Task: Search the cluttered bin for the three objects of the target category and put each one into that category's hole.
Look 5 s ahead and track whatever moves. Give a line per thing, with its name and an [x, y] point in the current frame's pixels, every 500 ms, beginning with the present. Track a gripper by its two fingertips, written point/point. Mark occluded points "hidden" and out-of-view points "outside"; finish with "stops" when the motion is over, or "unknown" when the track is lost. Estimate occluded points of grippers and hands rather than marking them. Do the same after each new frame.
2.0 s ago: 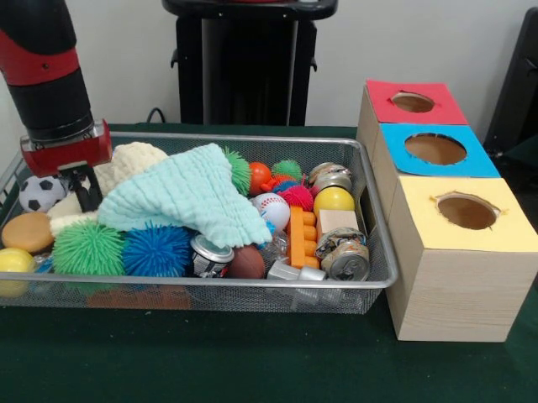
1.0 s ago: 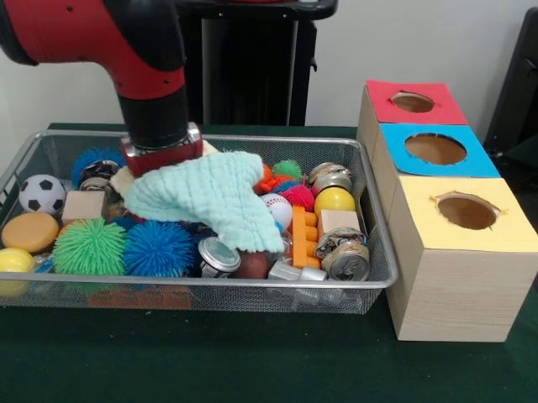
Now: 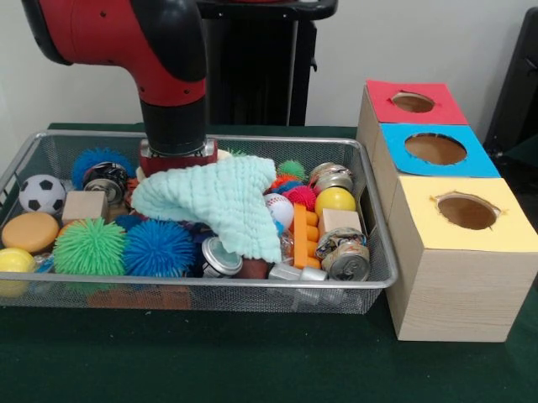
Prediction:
cream cloth: [188, 186] [199, 191] [208, 196] [207, 195] [194, 191] [190, 189] [184, 188] [181, 187] stops
mint green cloth: [219, 201] [228, 208] [235, 215] stops
gripper: [185, 213]/[185, 213] [195, 221]/[195, 221] [204, 230]/[204, 230] [200, 234]/[200, 234] [183, 220]/[183, 220] [175, 218]/[175, 218] [167, 217]/[167, 217] [161, 219]/[161, 219] stops

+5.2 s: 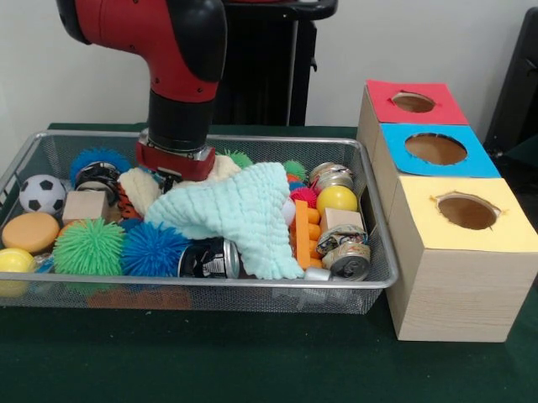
cream cloth: [182, 184] [184, 180] [188, 178] [192, 177] [204, 173] [232, 168] [266, 165] [266, 164] [257, 161] stops
gripper: [168, 212]/[168, 212] [171, 196]/[171, 196] [179, 189]/[179, 189] [181, 188]/[181, 188] [191, 183]/[191, 183] [236, 174]/[236, 174] [302, 170]/[302, 170] [299, 167]/[299, 167] [256, 135]/[256, 135] [249, 122]/[249, 122] [226, 126]/[226, 126]

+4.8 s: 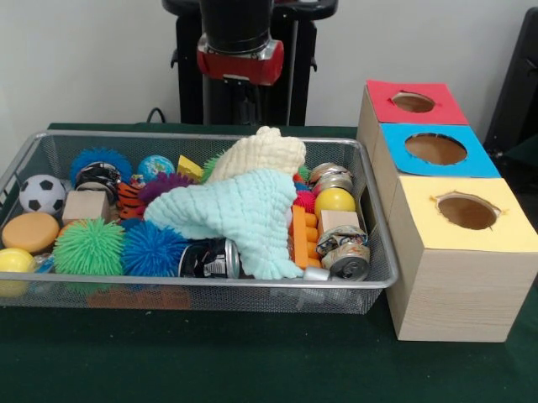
gripper: [245, 121]/[245, 121] [195, 137]/[195, 137] [173, 153]/[173, 153] [172, 161]/[172, 161] [170, 165]/[170, 165] [165, 164]/[165, 164] [145, 145]/[145, 145] [126, 136]/[126, 136] [129, 163]/[129, 163] [139, 180]/[139, 180] [155, 187]/[129, 182]

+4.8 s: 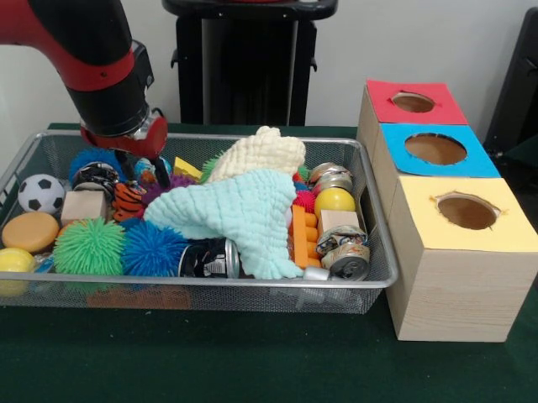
gripper: [152, 184]/[133, 180] [153, 189]/[128, 184] [150, 182]/[124, 176] [143, 181]/[117, 175] [122, 221]/[95, 214] [99, 243]/[71, 236] [94, 235]/[66, 227] [100, 197]/[72, 189] [113, 187]/[87, 179] [126, 180]/[101, 174] [134, 176]/[111, 169]

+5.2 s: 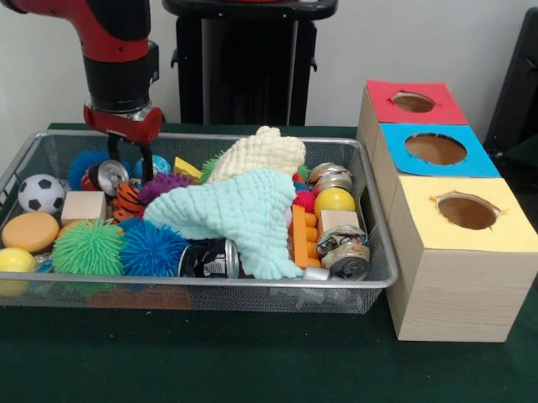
crushed black can: [109, 177] [110, 174] [104, 174] [105, 174] [105, 174] [105, 174] [105, 174] [105, 174] [105, 174] [99, 173] [93, 173]
gripper: [138, 177]/[115, 171] [142, 177]/[119, 170] [130, 167]/[105, 160] [124, 159]/[100, 151] [137, 165]/[113, 158] [159, 175]/[135, 169] [158, 178]/[134, 172] [157, 178]/[134, 172] [152, 173]/[128, 166] [145, 170]/[121, 162] [141, 177]/[116, 169]

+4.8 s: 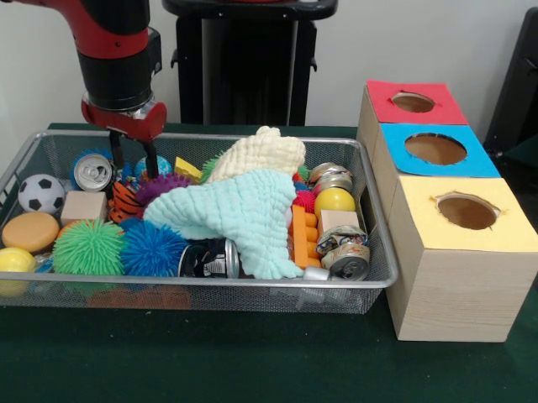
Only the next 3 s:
gripper: [142, 175]/[118, 167] [138, 183]/[112, 175] [139, 203]/[113, 195] [144, 239]/[119, 231] [137, 247]/[112, 239] [134, 245]/[109, 237] [133, 248]/[108, 240]

